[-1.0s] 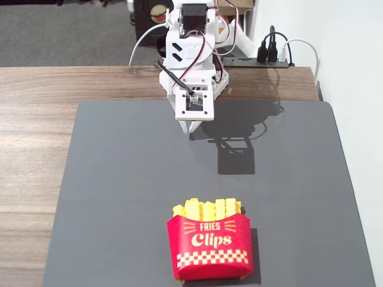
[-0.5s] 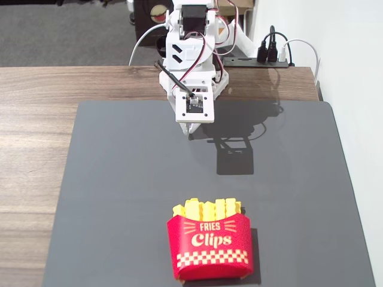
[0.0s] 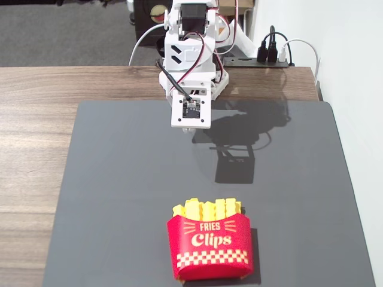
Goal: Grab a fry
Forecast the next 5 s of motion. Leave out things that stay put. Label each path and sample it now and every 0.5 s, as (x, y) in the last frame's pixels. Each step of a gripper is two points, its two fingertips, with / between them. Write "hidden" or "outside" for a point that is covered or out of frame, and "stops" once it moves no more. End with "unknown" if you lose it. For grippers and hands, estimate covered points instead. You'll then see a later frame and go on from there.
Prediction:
yellow fry clip: (196, 227) (196, 227) (196, 227) (196, 227) (201, 228) (203, 228) (203, 228) (206, 217) (210, 198) (203, 171) (193, 142)
gripper: (187, 132)/(187, 132) (178, 133)/(181, 133) (169, 164)/(188, 166) (177, 200)/(196, 200) (183, 215)/(202, 216) (186, 217)/(192, 218) (187, 216)/(192, 216) (191, 200)/(196, 200) (206, 174)/(211, 174) (199, 137)/(204, 137) (187, 117)/(192, 117)

